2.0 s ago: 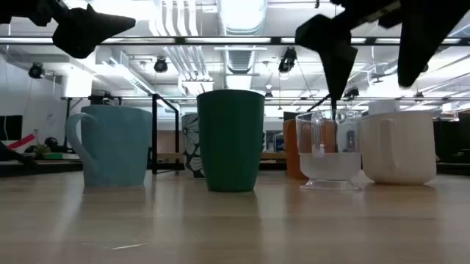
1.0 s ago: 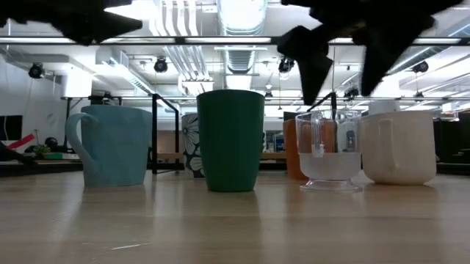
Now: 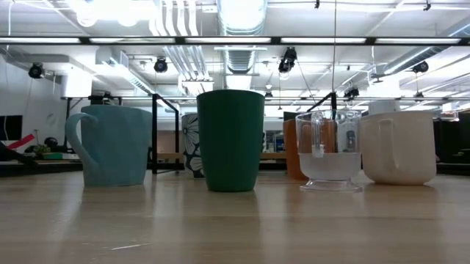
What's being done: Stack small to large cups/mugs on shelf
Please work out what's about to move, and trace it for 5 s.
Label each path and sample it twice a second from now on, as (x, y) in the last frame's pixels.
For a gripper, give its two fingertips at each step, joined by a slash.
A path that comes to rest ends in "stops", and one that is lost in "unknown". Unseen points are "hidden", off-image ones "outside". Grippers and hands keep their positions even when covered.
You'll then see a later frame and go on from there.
robot's left gripper: outside outside (131, 3)/outside outside outside outside (86, 30)/outside (96, 35)/(59, 2) (126, 39)/(82, 12) (140, 31)/outside (128, 21)/outside
robot's right gripper: outside outside outside outside outside outside outside/(295, 15) outside/(381, 42) (426, 13)/(385, 67) (375, 24)/(343, 73) (349, 56)/(326, 97)

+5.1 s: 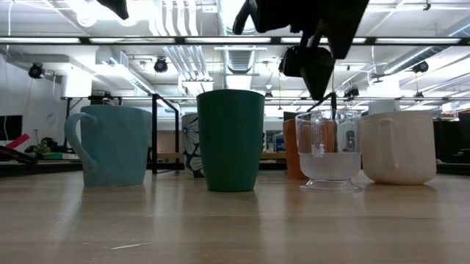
clear plastic footed cup: (329, 150) (329, 150) (329, 150) (329, 150) (327, 151) (322, 151) (313, 113) (297, 76) (288, 71) (293, 103) (294, 117)
robot's left gripper: (126, 18)/outside (120, 11)/outside (114, 7)/outside (113, 6)/outside (116, 6)/outside (118, 2)/outside (118, 2)/outside (120, 3)/outside (114, 18)/outside (113, 22)/outside (116, 27)/(96, 0)
robot's right gripper: (342, 58)/(321, 98) (323, 68)/(311, 107) (335, 62)/(322, 105) (351, 76)/(330, 115) (348, 105)/(334, 125) (333, 118)/(333, 119) (327, 85)/(327, 85) (320, 25)/(320, 25) (286, 53)/(286, 53) (293, 90)/(293, 90) (293, 101)/(293, 101)

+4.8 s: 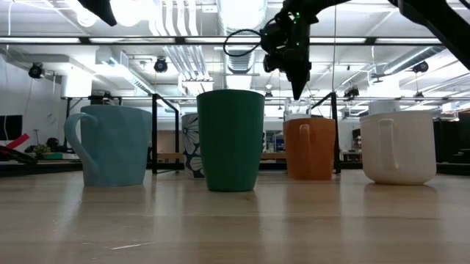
clear plastic footed cup: (297, 116) (292, 119) (293, 123) (295, 128) (295, 128) (294, 129) (292, 131) hidden hidden hidden hidden
robot's right gripper: (296, 101)/(296, 101) (287, 104)/(287, 104) (291, 109)/(291, 109) (295, 114)/(295, 114) (294, 115)/(294, 115) (292, 114)/(292, 114) (290, 117)/(290, 117) (293, 123)/(293, 123) (290, 121)/(291, 122) (287, 109)/(289, 111) (267, 51)/(268, 57)

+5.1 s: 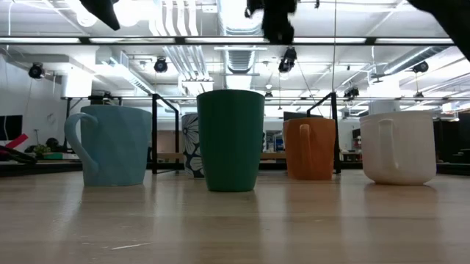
robot's left gripper: (117, 29)/(96, 4) (116, 27)/outside (120, 18)/outside outside (156, 1)/outside outside (310, 19)/(309, 20) outside outside (414, 35)/(415, 35) (365, 68)/(365, 67)
robot's right gripper: (263, 28)/(264, 36) outside outside outside/(396, 7) outside outside outside outside outside outside outside

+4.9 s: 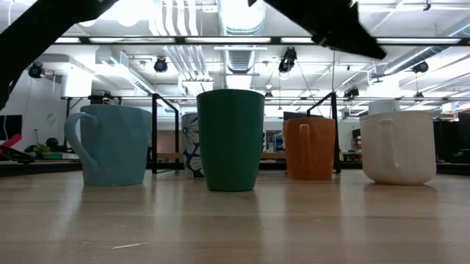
large white mug: (398, 147) (398, 147) (398, 147) (398, 147) (398, 147) (398, 147) (398, 147) (398, 147) (385, 147) (355, 148) (326, 148)
robot's left gripper: (379, 57)/(380, 57) (361, 67)/(361, 67) (340, 42)/(340, 42) (306, 3)/(306, 3) outside (275, 4)/(275, 3) outside outside outside (264, 2)/(264, 1) (263, 5)/(263, 4)
robot's right gripper: outside outside outside outside (418, 3)/(418, 3) outside outside outside outside (413, 172)/(413, 172) (371, 158)/(371, 158)

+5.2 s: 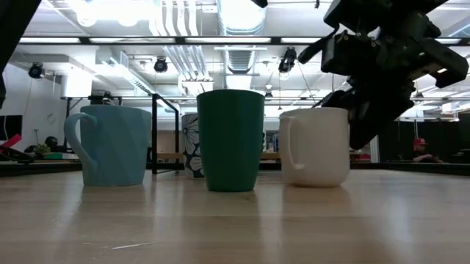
robot's left gripper: (263, 5)/(263, 4) (233, 33)/(231, 31) (255, 41)/(233, 41) (293, 55)/(275, 65) (284, 62)/(269, 67) (283, 69)/(281, 70) (289, 78)/(289, 79) (319, 74)/(319, 74) (294, 62)/(294, 62) (277, 70)/(279, 66) (266, 73)/(277, 57)
robot's right gripper: (356, 150)/(355, 150) (320, 89)/(320, 89) outside outside outside outside outside outside outside outside outside

